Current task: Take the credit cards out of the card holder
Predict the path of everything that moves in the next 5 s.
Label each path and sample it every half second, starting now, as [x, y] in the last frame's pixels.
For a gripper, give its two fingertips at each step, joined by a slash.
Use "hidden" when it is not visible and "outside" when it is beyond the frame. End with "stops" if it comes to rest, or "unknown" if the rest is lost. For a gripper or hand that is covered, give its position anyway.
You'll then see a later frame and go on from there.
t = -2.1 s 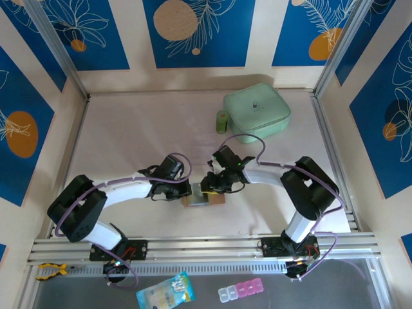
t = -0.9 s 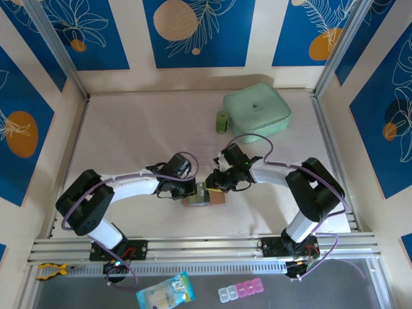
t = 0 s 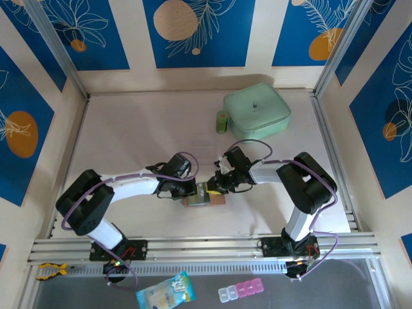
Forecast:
black credit card: [202, 192] [203, 192] [210, 189] [210, 176] [207, 157] [205, 144] [206, 152] [208, 157] stops
robot's left gripper: [197, 193]/[197, 193] [197, 193]/[197, 193] [197, 193]/[197, 193] [195, 186]/[195, 186] [181, 182]/[182, 182] [175, 185]/[175, 184] [171, 187]/[172, 186] [170, 187]/[171, 187] [170, 187]/[171, 187] [174, 188]/[175, 187] [187, 188]/[187, 188]
robot's right gripper: [210, 186]/[211, 187] [212, 186]/[213, 186] [219, 182]/[219, 182] [223, 167]/[223, 167] [221, 142]/[221, 142] [212, 136]/[212, 136] [214, 148]/[214, 147] [214, 152]/[214, 152] [212, 155]/[213, 152] [210, 146]/[211, 143] [207, 157]/[210, 156]

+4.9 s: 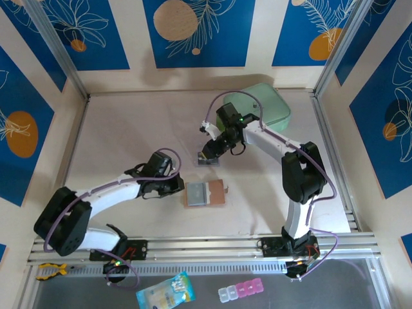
robot's left gripper: [184, 187]/[185, 186] [189, 191]/[189, 190] [186, 194]/[187, 194] [186, 194]/[186, 194] [184, 193]/[185, 193] [184, 194]/[185, 194] [184, 194]/[185, 194] [184, 194]/[185, 194] [183, 194]/[184, 194] [187, 190]/[188, 190] [193, 191]/[194, 191]
robot's right gripper: [208, 153]/[211, 151] [209, 170]/[213, 170] [204, 173]/[210, 174] [201, 177]/[209, 179] [198, 179]/[205, 181] [197, 181]/[204, 183] [196, 186]/[203, 188] [199, 186]/[206, 188] [202, 186]/[209, 188] stops

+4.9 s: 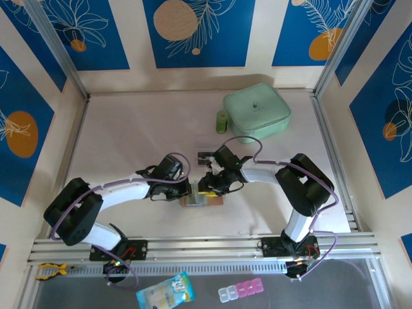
robot's left gripper: [192, 192]/[192, 192] [197, 187]/[197, 187] [207, 187]/[207, 187] [213, 190]/[214, 190] [211, 184]/[212, 184] [188, 189]/[190, 188] [187, 192]/[190, 191] [186, 193]/[189, 192] [184, 194]/[189, 192] [182, 195]/[188, 193] [180, 196]/[186, 194]
robot's right gripper: [202, 187]/[209, 189] [205, 184]/[212, 186] [218, 181]/[225, 183] [225, 182]/[233, 184] [221, 182]/[228, 184] [208, 182]/[215, 184] [201, 185]/[208, 186] stops

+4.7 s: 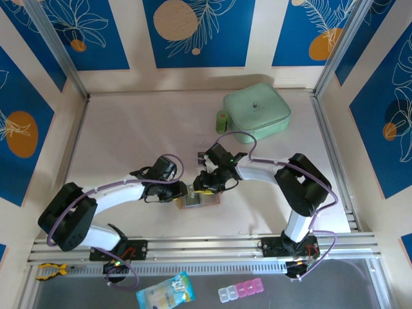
robot's left gripper: [181, 195]/[186, 192] [181, 195]/[187, 193] [183, 193]/[187, 191] [183, 194]/[187, 192] [183, 193]/[187, 192] [184, 193]/[187, 192] [184, 193]/[187, 192] [184, 193]/[187, 192] [186, 190]/[187, 189] [192, 192]/[192, 192] [191, 193]/[192, 193]

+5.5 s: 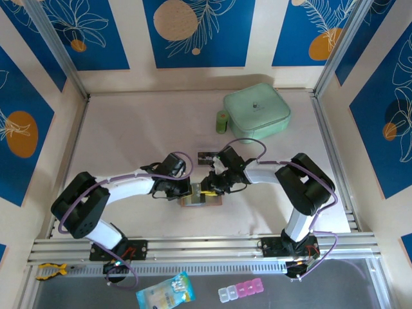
black credit card: [198, 193] [198, 192] [203, 191] [206, 181] [210, 172] [212, 163] [210, 152] [209, 153] [210, 156] stops
robot's left gripper: [192, 193]/[192, 193] [192, 193]/[192, 193] [192, 193]/[192, 193] [192, 193]/[192, 193] [190, 189]/[190, 189] [184, 191]/[184, 190] [180, 191]/[180, 190] stops
robot's right gripper: [204, 186]/[208, 188] [205, 186]/[206, 187] [210, 184]/[211, 184] [216, 185]/[216, 185] [220, 171]/[220, 171] [219, 156]/[219, 156] [219, 145]/[219, 145] [218, 147]/[218, 147] [218, 151]/[218, 149] [218, 146]/[218, 145] [215, 144]/[216, 142]

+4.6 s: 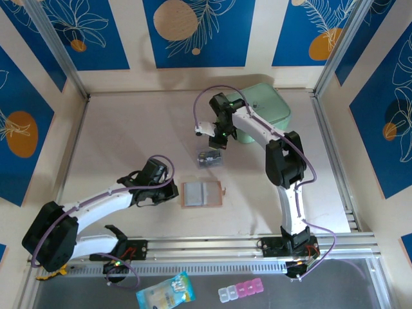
robot's right gripper: [218, 143]/[218, 142] [215, 147]/[216, 143] [215, 145]/[216, 141] [212, 148]/[215, 145] [208, 169]/[212, 168] [209, 174]/[213, 174] [205, 177]/[210, 178] [198, 181]/[204, 183] [194, 186]/[199, 188] [197, 188]/[201, 189] [200, 188]/[205, 188]

